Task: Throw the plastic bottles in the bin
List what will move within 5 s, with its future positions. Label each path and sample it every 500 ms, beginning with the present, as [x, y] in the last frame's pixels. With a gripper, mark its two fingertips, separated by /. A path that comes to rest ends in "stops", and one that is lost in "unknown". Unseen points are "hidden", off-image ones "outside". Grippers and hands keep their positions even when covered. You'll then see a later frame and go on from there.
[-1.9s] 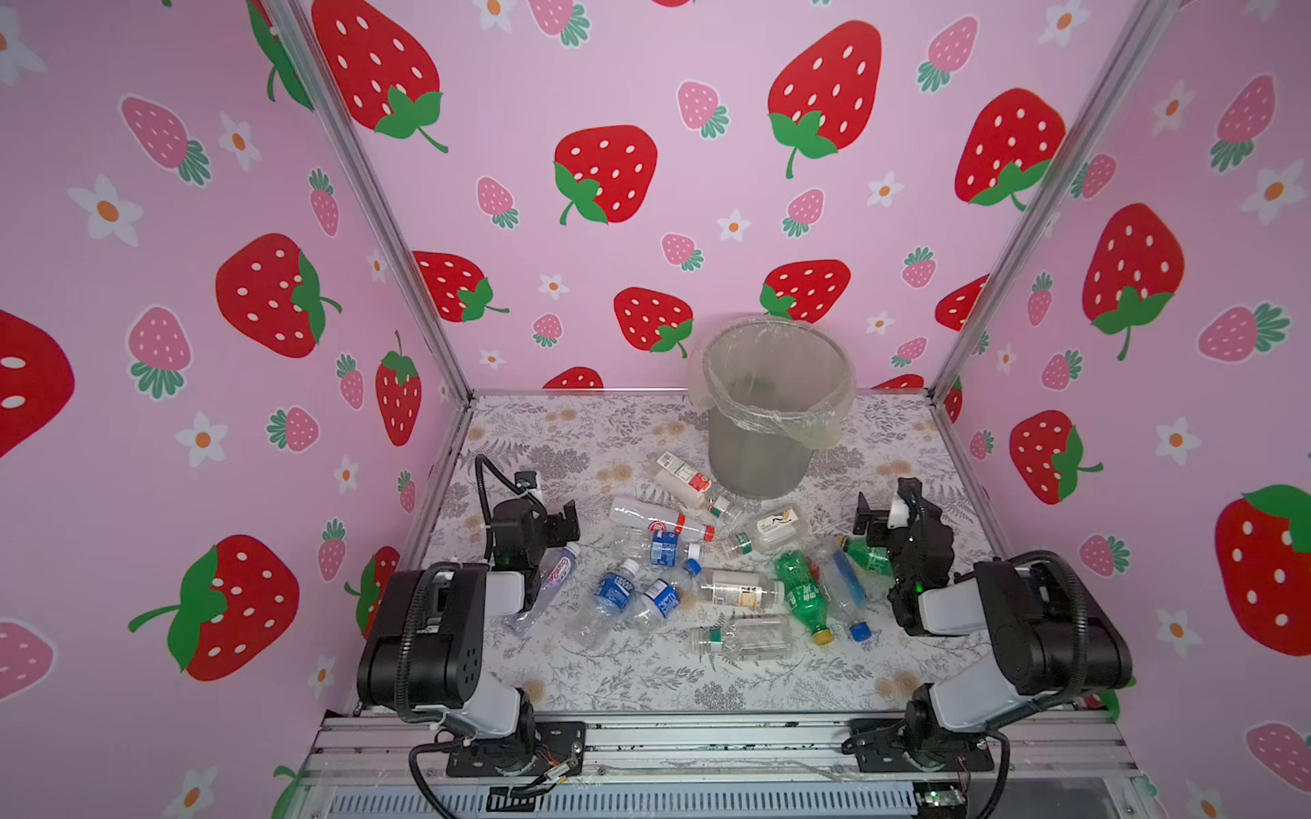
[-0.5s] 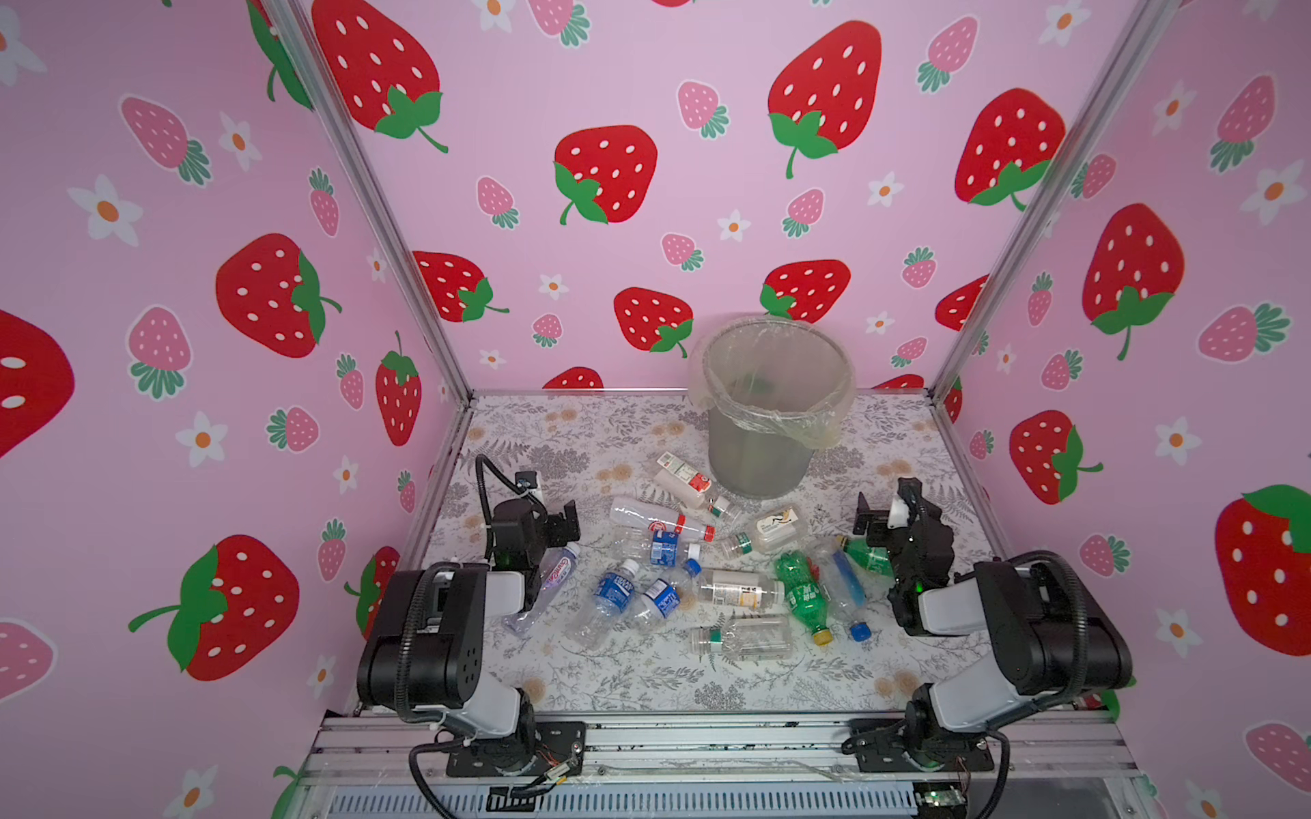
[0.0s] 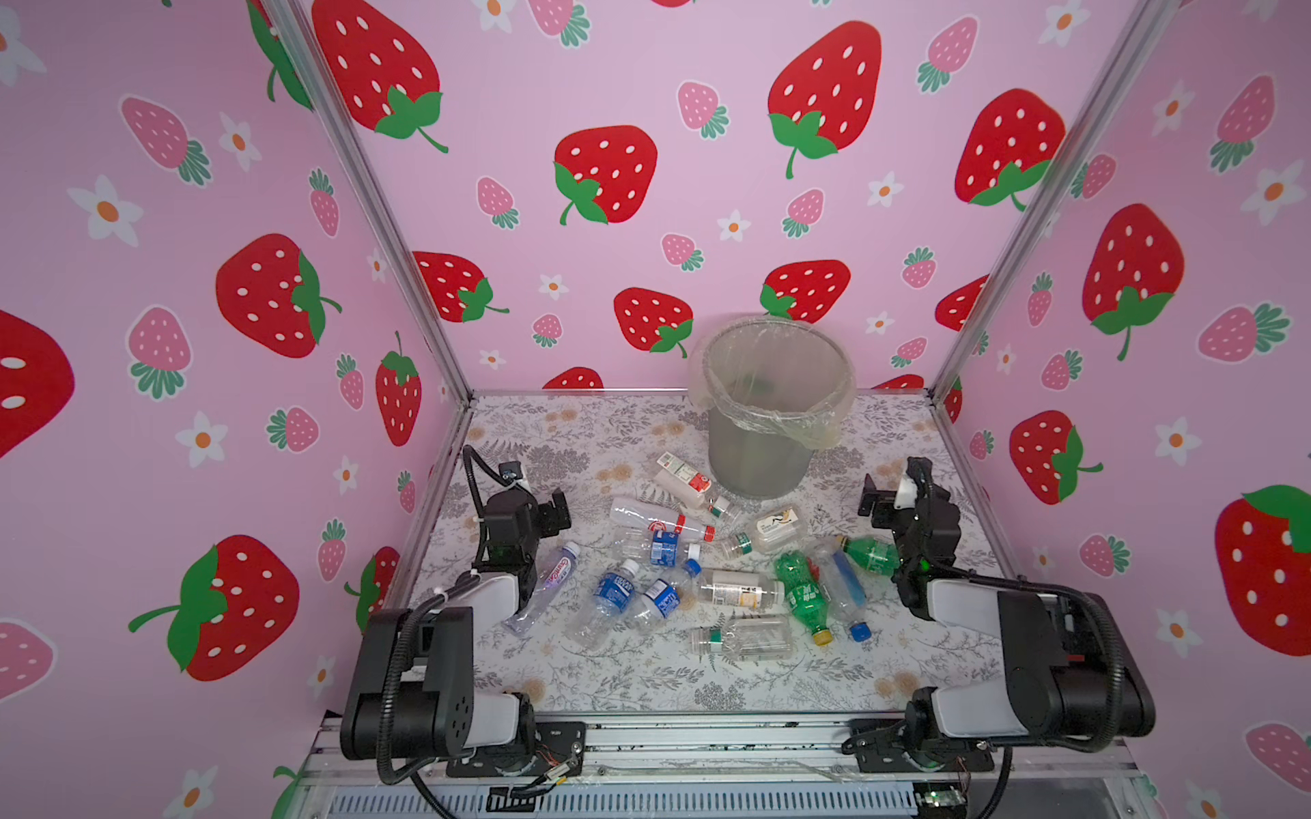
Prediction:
clear square bottle with blue cap: [842, 588] [842, 588] [842, 588] [842, 588] [842, 588] [840, 588] [838, 586] [842, 559] [858, 526] [869, 489] [879, 487]
robot's left gripper: [511, 499]/[558, 492] [511, 486]/[560, 471] [573, 501]/[619, 494] [585, 513]/[630, 505] [584, 516]/[629, 508] [584, 519]/[629, 511] [584, 520]/[629, 512] [584, 522]/[629, 514] stops
robot's right gripper: [869, 475]/[920, 480] [860, 454]/[910, 465] [807, 508]/[856, 508] [813, 557]/[862, 559] [816, 564]/[864, 569] [818, 572]/[856, 576] [820, 570]/[848, 573] [827, 544]/[853, 547] [842, 512]/[867, 515] [851, 482]/[875, 481] [861, 484]/[886, 478]

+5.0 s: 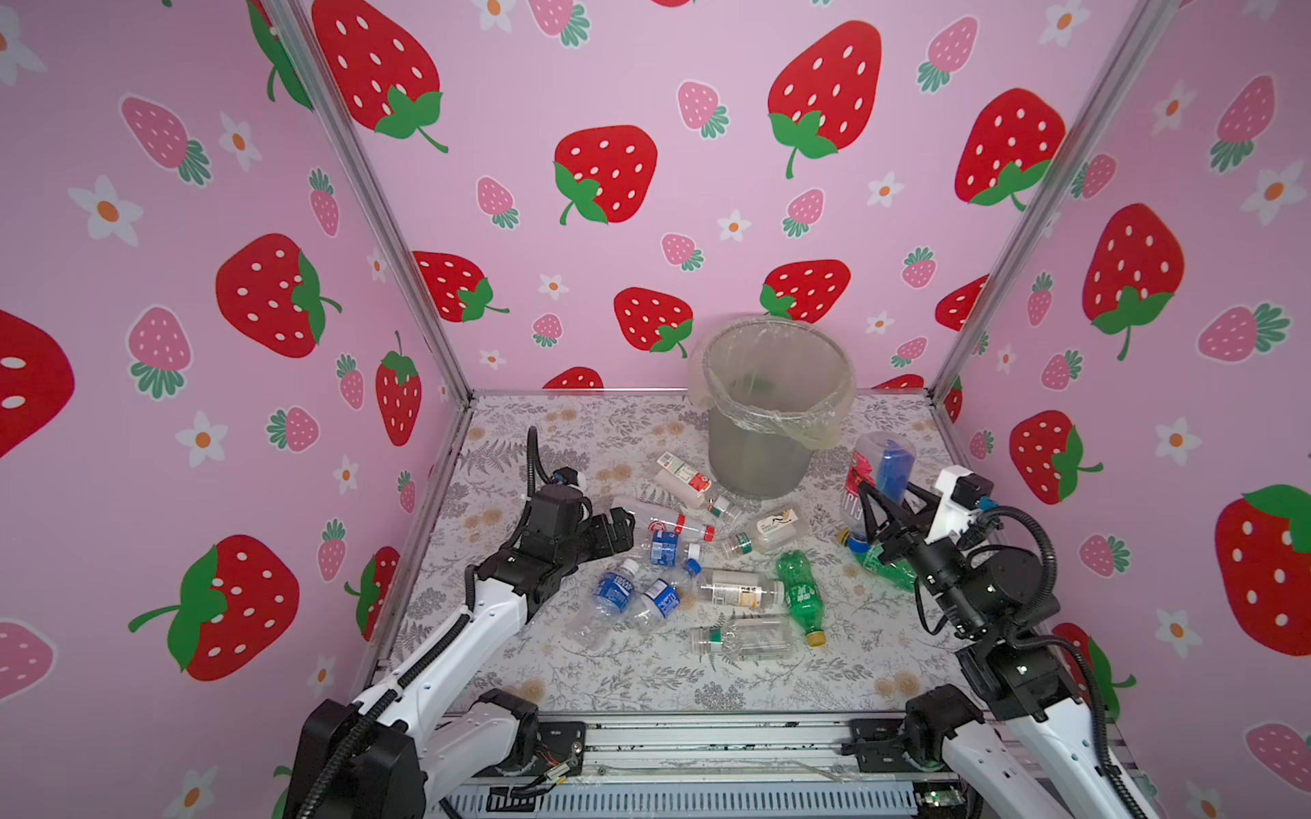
clear square bottle with blue cap: [879, 487] [866, 442] [797, 328] hidden hidden hidden hidden hidden hidden hidden hidden
robot's left gripper: [588, 530]/[632, 520] [588, 531]/[633, 520] [587, 527]/[631, 516] [586, 527]/[630, 516] [587, 533]/[631, 522] [594, 549]/[637, 537] [590, 562]/[637, 551] [582, 574]/[633, 568] [583, 587]/[632, 585] [588, 594]/[630, 593] [591, 596]/[624, 596]
robot's right gripper: [861, 484]/[886, 478] [849, 437]/[873, 435] [797, 282]/[844, 291] [810, 354]/[857, 364] [817, 450]/[863, 457] [810, 502]/[855, 507] [808, 514]/[852, 518] stops

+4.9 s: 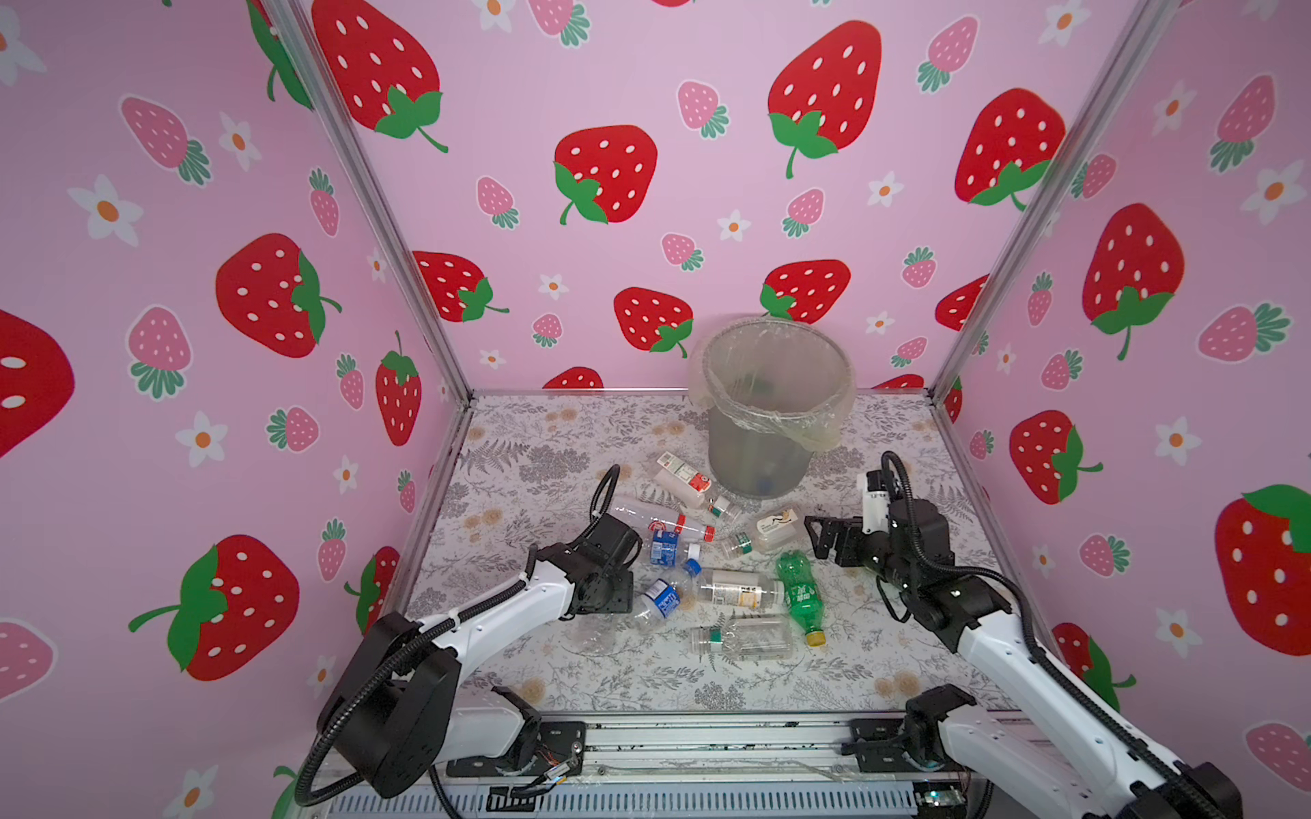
blue-label bottle with white cap: [606, 602] [604, 598] [600, 584] [614, 552] [629, 519] [651, 481] [672, 442] [686, 409] [689, 548] [663, 672] [626, 682]
blue-label bottle with blue cap: [655, 602] [655, 602] [655, 602] [655, 602] [655, 602] [655, 602] [655, 602] [655, 602] [643, 590] [612, 584] [593, 591]
clear bottle with green neck band: [746, 635] [746, 635] [746, 635] [746, 635] [746, 635] [746, 635] [746, 635] [746, 635] [756, 639] [762, 664] [762, 672]
robot's left gripper: [590, 596]/[624, 596] [589, 590]/[622, 590] [589, 578]/[622, 577] [600, 542]/[632, 541] [621, 508]/[654, 509] [642, 466]/[673, 468] [663, 427]/[691, 433] [675, 395]/[704, 401] [752, 281]/[802, 288] [691, 329]/[747, 333] [614, 458]/[667, 458]

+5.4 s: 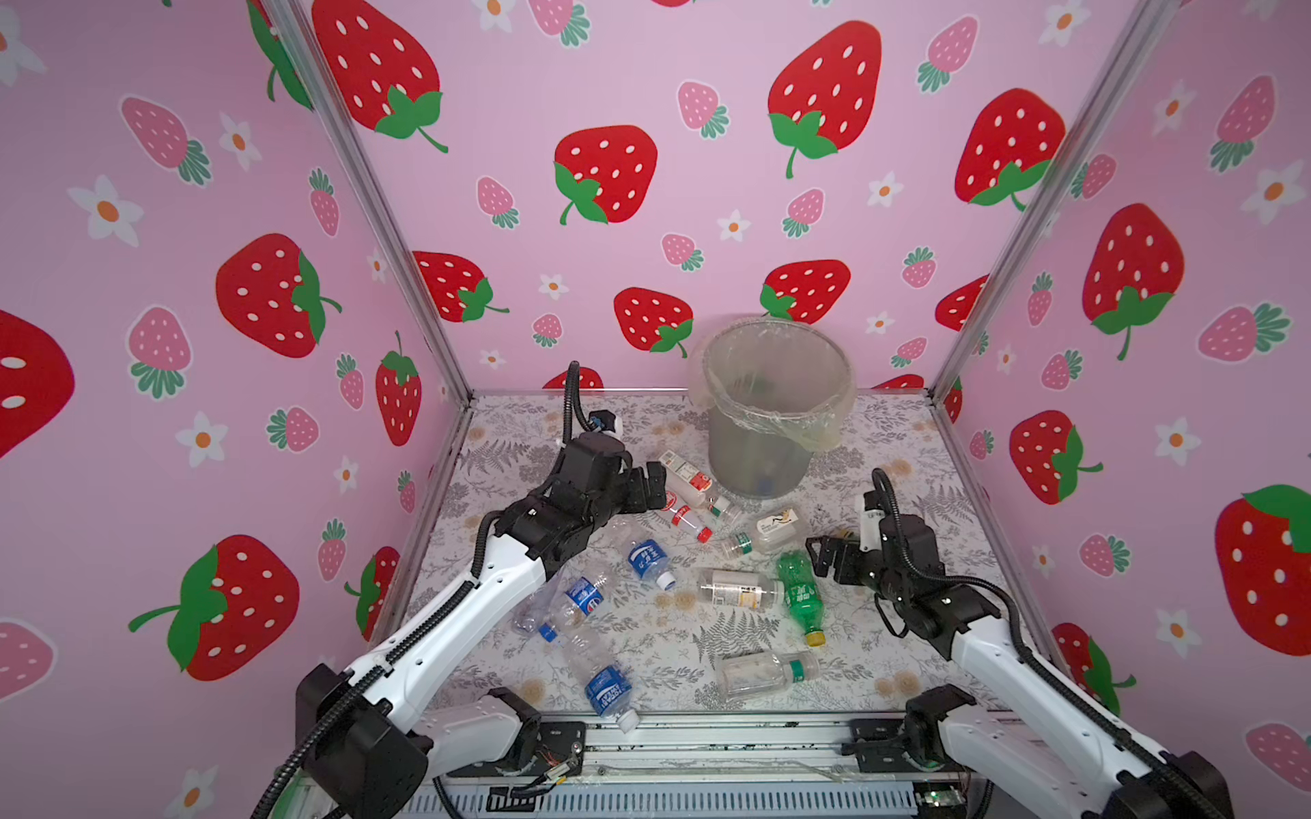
green bottle with yellow cap: [801, 594] [801, 594] [803, 594] [808, 593] [810, 590] [818, 580] [836, 549] [846, 514] [850, 483] [843, 442] [788, 419]
robot's left gripper: [612, 474]/[664, 471] [605, 506]/[656, 504] [594, 527]/[644, 523] [583, 535]/[632, 526] [585, 537]/[632, 525] stops
robot's right gripper: [809, 541]/[852, 547] [801, 565]/[845, 570] [792, 579]/[834, 581] [792, 583]/[827, 586] [794, 580]/[822, 582] [799, 574]/[824, 576] [826, 531]/[850, 534] [837, 503]/[861, 504] [839, 470]/[864, 469] [831, 437]/[857, 437] [799, 300]/[842, 305]

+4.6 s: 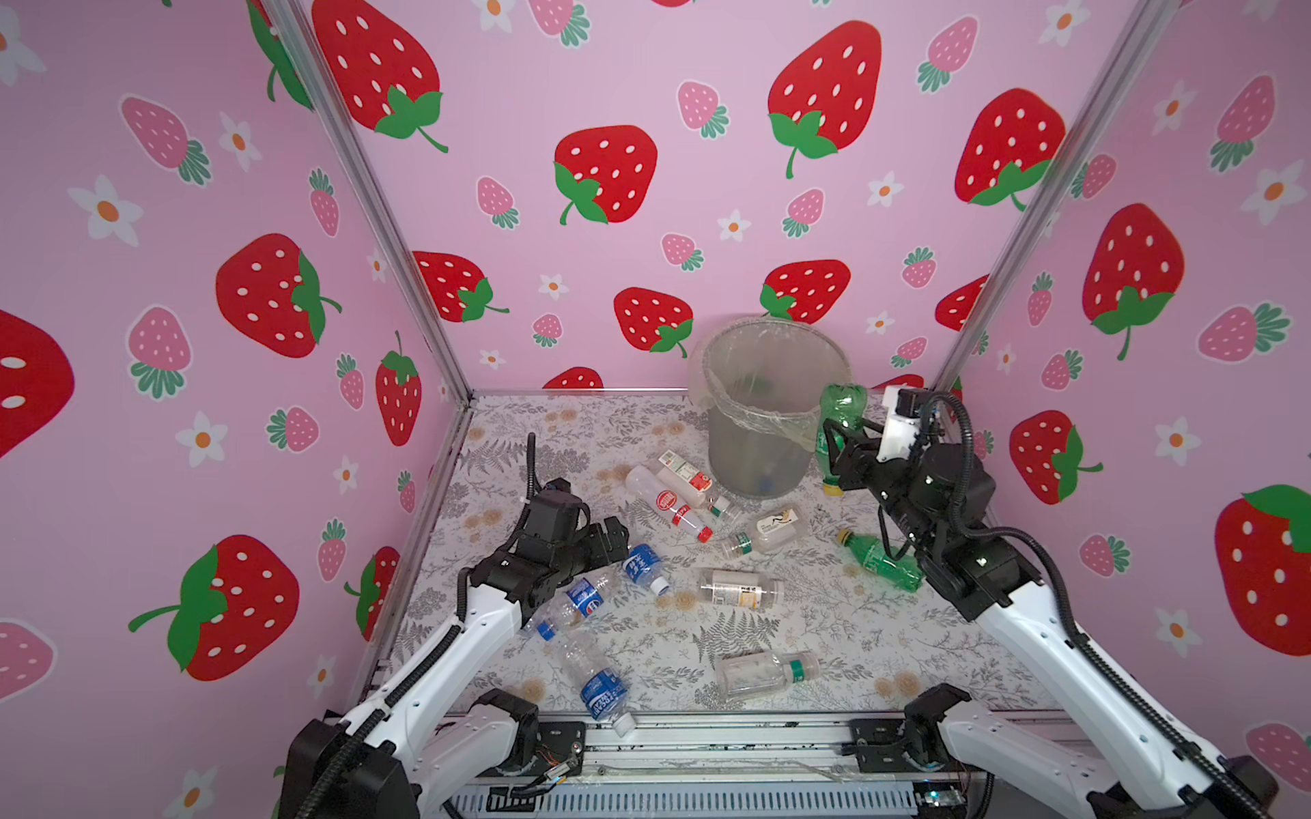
green bottle with yellow cap: [842, 434] [774, 415] hidden hidden hidden hidden hidden hidden hidden hidden hidden
robot's left gripper: [580, 547]/[625, 532] [579, 545]/[624, 530] [579, 544]/[623, 528] [580, 547]/[624, 529] [571, 564]/[617, 545] [565, 579]/[614, 563] [578, 559]/[628, 546] [598, 546]/[646, 533] [604, 539]/[651, 525] [607, 542]/[651, 528] [614, 545]/[648, 534]
robot's right gripper: [829, 422]/[854, 422] [798, 284]/[845, 292] [833, 361]/[880, 368] [829, 466]/[874, 472] [831, 493]/[875, 498] [825, 500]/[869, 505] stops

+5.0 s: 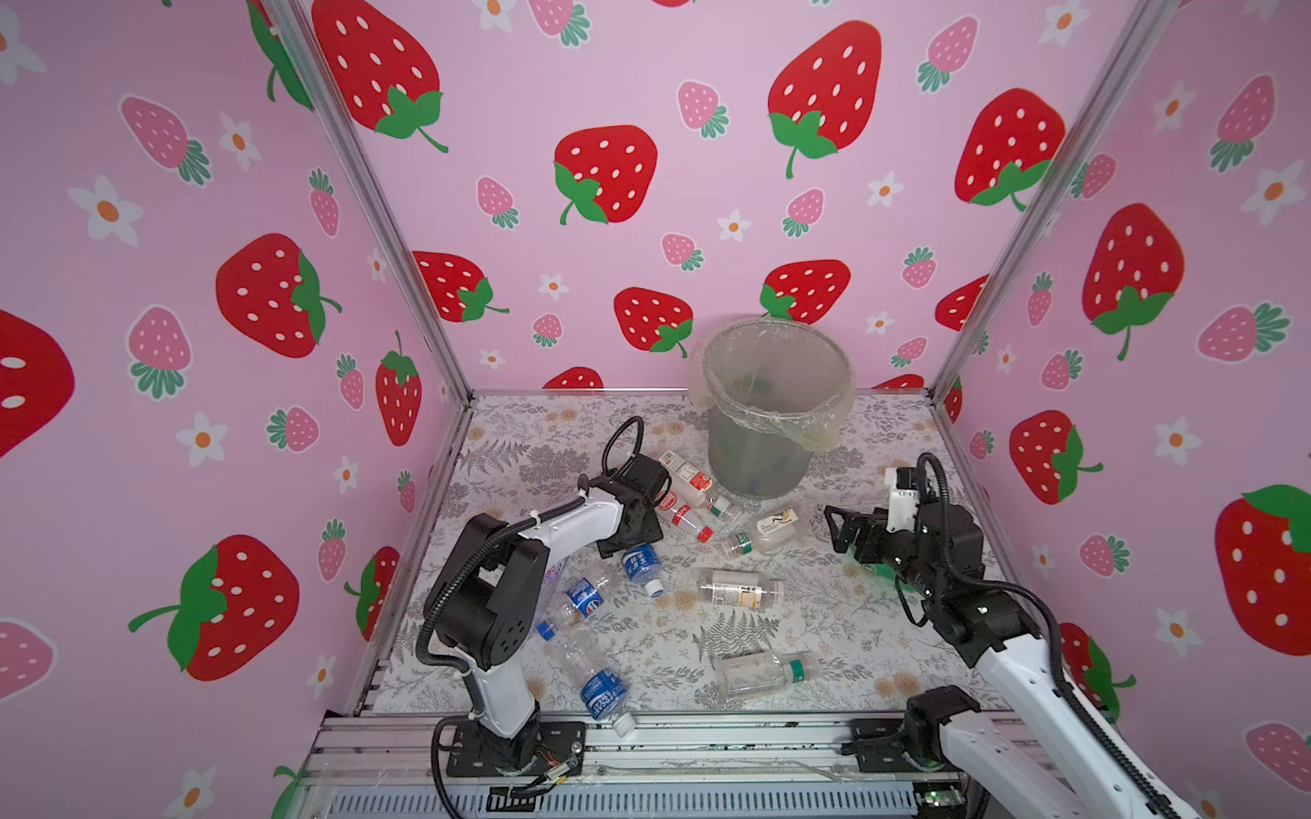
blue-label bottle with white cap: [633, 551] [637, 540] [641, 529] [643, 513] [649, 497] [659, 472] [713, 371] [765, 350] hidden hidden hidden
robot's left gripper: [615, 544]/[648, 534] [621, 536]/[647, 527] [625, 512]/[651, 503] [629, 497]/[655, 492] [636, 474]/[659, 474] [640, 448]/[662, 451] [684, 346]/[708, 348] [751, 278]/[803, 282] [688, 307]/[746, 313] [632, 373]/[688, 375] [583, 434]/[635, 425]
robot's right gripper: [829, 508]/[873, 512] [831, 510]/[876, 515] [836, 509]/[881, 515] [831, 518]/[876, 524] [830, 525]/[874, 533] [834, 526]/[877, 535] [834, 527]/[877, 537] [838, 527]/[881, 538] [838, 530]/[881, 541] [834, 532]/[877, 544] [830, 535]/[872, 549]

